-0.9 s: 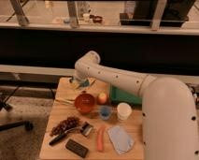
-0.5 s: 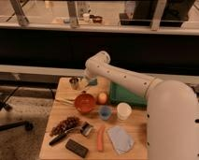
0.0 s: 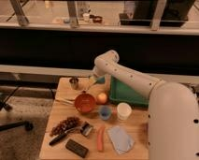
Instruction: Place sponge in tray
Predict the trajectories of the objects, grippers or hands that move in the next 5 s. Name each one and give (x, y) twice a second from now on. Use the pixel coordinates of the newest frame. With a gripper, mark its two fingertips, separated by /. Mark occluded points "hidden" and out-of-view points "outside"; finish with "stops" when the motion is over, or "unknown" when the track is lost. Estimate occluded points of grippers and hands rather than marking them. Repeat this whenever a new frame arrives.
blue sponge: (100, 80) (106, 80) (112, 81) (118, 81) (119, 83) (120, 85) (121, 87) (120, 89) stops
robot's right gripper: (93, 78)/(94, 77) (99, 77)/(100, 77) (107, 78)/(108, 77) (113, 78)/(114, 78) (116, 81)/(116, 80) (117, 82)/(118, 82) (121, 84)/(121, 83) (117, 88)/(122, 82) (114, 90)/(123, 80) stops

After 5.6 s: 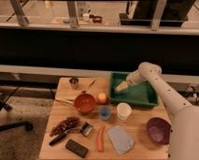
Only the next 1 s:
robot's right gripper: (117, 88)/(127, 78) (119, 87)/(128, 78) (122, 86)/(131, 77)

